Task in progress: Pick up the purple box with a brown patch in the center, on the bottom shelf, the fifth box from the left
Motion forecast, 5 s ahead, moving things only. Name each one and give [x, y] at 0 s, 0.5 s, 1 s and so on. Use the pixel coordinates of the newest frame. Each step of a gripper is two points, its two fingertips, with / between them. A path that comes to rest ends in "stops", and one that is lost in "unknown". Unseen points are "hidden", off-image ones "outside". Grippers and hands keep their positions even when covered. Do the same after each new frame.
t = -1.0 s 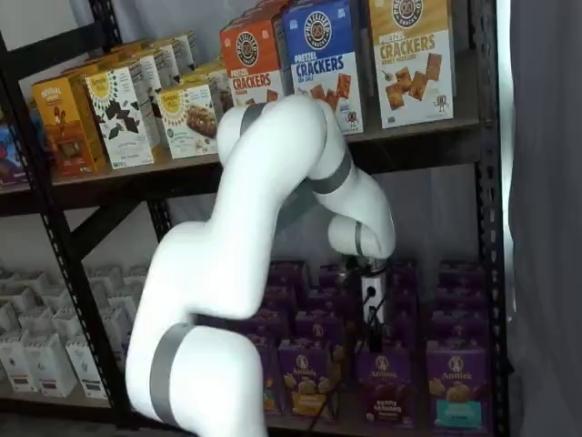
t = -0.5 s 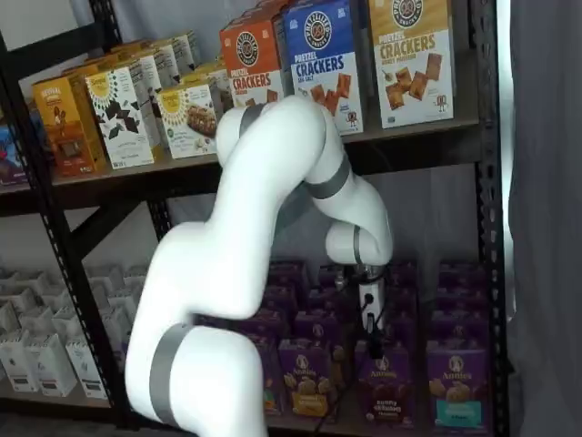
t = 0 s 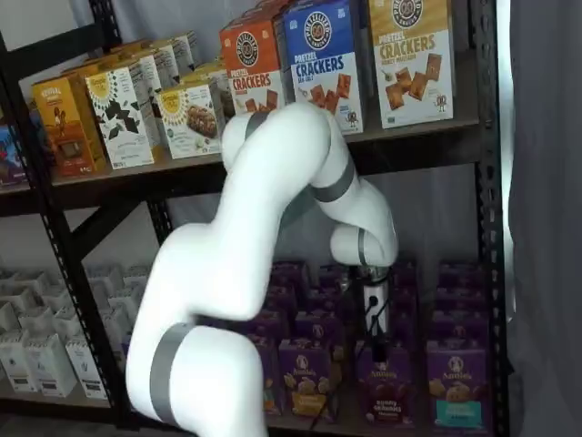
purple Annie's box with brown patch: [385, 385] [385, 385] [385, 385] [385, 385] [385, 385] [385, 385] [386, 386] [383, 389] [366, 398] [340, 408] [313, 410]
gripper: [379, 356]/[382, 329] [377, 361]/[381, 335] [380, 368]/[383, 342] [384, 369]/[386, 346] [385, 367]/[387, 351] [386, 365]/[388, 355] [388, 365]/[389, 357] [385, 366]/[386, 358] [371, 377]/[372, 369] [345, 393]/[347, 384] [315, 394]/[317, 384]

